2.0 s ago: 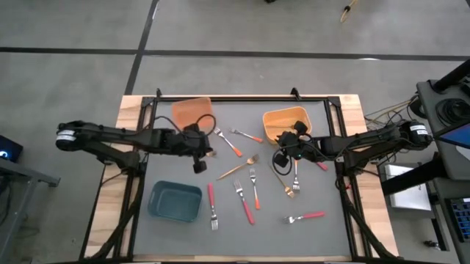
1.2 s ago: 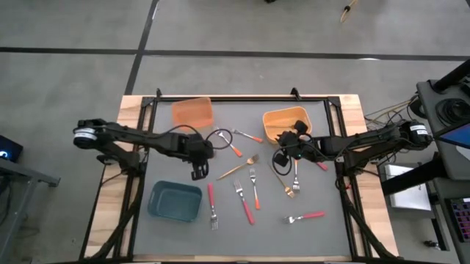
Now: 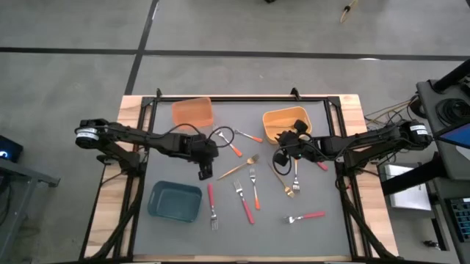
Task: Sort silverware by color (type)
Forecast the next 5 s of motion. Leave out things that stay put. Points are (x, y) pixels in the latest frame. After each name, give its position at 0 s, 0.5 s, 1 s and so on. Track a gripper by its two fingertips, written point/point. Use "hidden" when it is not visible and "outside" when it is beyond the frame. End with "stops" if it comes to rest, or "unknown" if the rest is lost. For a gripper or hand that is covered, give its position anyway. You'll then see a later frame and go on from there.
robot's left gripper: (213, 160)/(213, 160) (224, 163)/(224, 163) (231, 172)/(231, 172) (230, 181)/(230, 181) (229, 192)/(229, 192) (232, 196)/(232, 196) (233, 192)/(233, 192) (233, 193)/(233, 193) (233, 192)/(233, 192) (233, 191)/(233, 191) (242, 205)/(242, 205)
robot's right gripper: (275, 138)/(276, 135) (275, 138)/(277, 136) (276, 139)/(278, 137) (274, 138)/(275, 136) (266, 139)/(267, 137) (262, 159)/(263, 157) (259, 165)/(260, 163) (262, 168)/(262, 166) (278, 168)/(279, 166) (282, 166)/(283, 163) (279, 148)/(280, 146)

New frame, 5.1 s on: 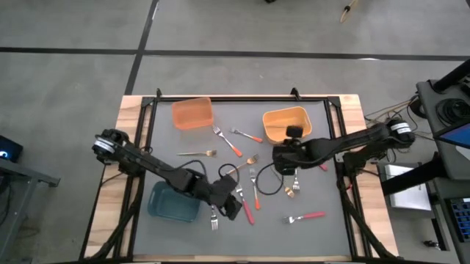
pink-handled fork: (245, 203) (245, 203) (245, 203) (245, 203) (245, 203) (245, 203) (245, 202) (245, 201) (240, 200) (236, 199) (236, 199)
robot's left gripper: (241, 206)/(241, 206) (241, 207)/(241, 207) (239, 198)/(239, 198) (234, 201)/(235, 202) (244, 200)/(245, 201) (241, 197)/(244, 198) (238, 197)/(244, 199) (241, 196)/(247, 198) (230, 193)/(235, 196) stops

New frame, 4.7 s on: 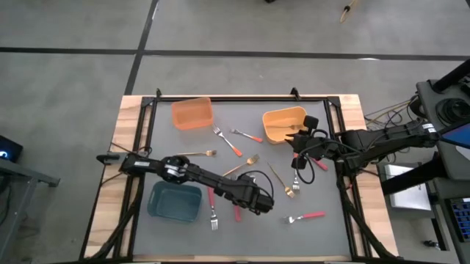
pink-handled fork: (236, 199) (236, 199) (235, 195) (236, 191) hidden hidden hidden hidden hidden (170, 195) (173, 198)
robot's left gripper: (232, 195)/(237, 198) (234, 195)/(237, 197) (234, 194)/(235, 195) (236, 183)/(237, 184) (223, 170)/(223, 171) (182, 170)/(182, 171) (172, 187)/(172, 188) (173, 191)/(173, 192) (172, 196)/(172, 196) (174, 196)/(173, 197) (176, 198)/(176, 198)
robot's right gripper: (285, 139)/(286, 137) (285, 139)/(286, 137) (285, 139)/(286, 137) (285, 139)/(286, 137) (283, 138)/(284, 136) (277, 137)/(278, 134) (272, 143)/(273, 140) (268, 146)/(269, 144) stops

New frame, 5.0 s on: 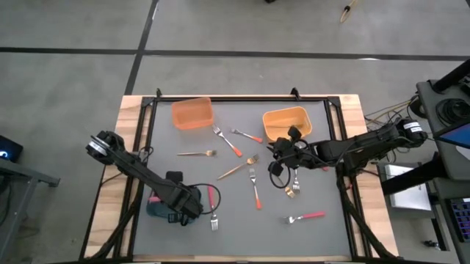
robot's left gripper: (176, 198)/(176, 198) (180, 198)/(180, 198) (179, 199)/(180, 200) (180, 199)/(180, 200) (180, 198)/(180, 201) (176, 192)/(177, 198) (197, 176)/(197, 182) (206, 154)/(207, 158) (212, 142)/(213, 146) (215, 138)/(216, 142) (213, 132)/(215, 136)
robot's right gripper: (267, 147)/(268, 145) (267, 148)/(268, 145) (267, 148)/(268, 146) (267, 148)/(268, 146) (267, 148)/(268, 146) (267, 148)/(268, 146) (263, 145)/(265, 143) (260, 140)/(261, 137) (269, 132)/(271, 130) (268, 129)/(270, 127) (259, 130)/(260, 128)

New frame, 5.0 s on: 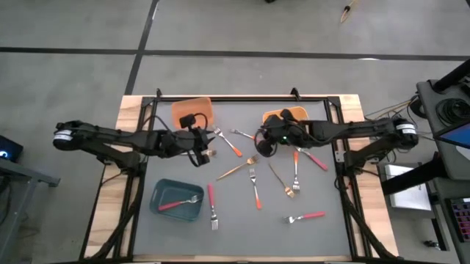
orange-handled fork: (248, 136) (248, 136) hidden (248, 136) (248, 136) (248, 136) (248, 136) (248, 136) (246, 135) (240, 130) (234, 127)
robot's left gripper: (213, 132)/(215, 136) (213, 131)/(214, 135) (211, 130)/(213, 134) (208, 127)/(210, 130) (207, 127)/(209, 131) (207, 127)/(209, 131) (205, 124)/(207, 127) (205, 124)/(207, 127) (205, 124)/(207, 127) (206, 126)/(208, 129) (210, 136)/(211, 140)
robot's right gripper: (259, 130)/(260, 128) (244, 130)/(245, 128) (239, 142)/(238, 140) (237, 129)/(237, 127) (240, 136)/(240, 134) (241, 127)/(241, 125) (240, 132)/(241, 130) (240, 135)/(241, 128) (241, 137)/(241, 136) (237, 129)/(237, 129) (230, 123)/(230, 123)

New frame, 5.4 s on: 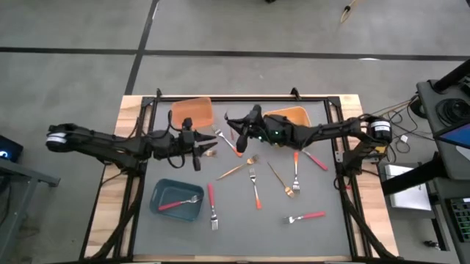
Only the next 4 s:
orange-handled fork: (229, 127) (229, 128) (229, 128) (230, 135) (230, 142) (229, 150) (231, 151) (234, 150) (233, 146)
robot's left gripper: (217, 137)/(218, 141) (222, 132)/(225, 140) (234, 129)/(238, 137) (235, 132)/(236, 132) (236, 138)/(236, 138) (228, 154)/(228, 154) (230, 153)/(230, 153) (227, 153)/(227, 153) (228, 150)/(228, 150)
robot's right gripper: (228, 120)/(228, 120) (228, 124)/(228, 124) (227, 123)/(227, 123) (227, 123)/(227, 123) (226, 127)/(228, 124) (229, 137)/(230, 130) (231, 134)/(231, 134) (252, 142)/(253, 135) (248, 154)/(250, 142)

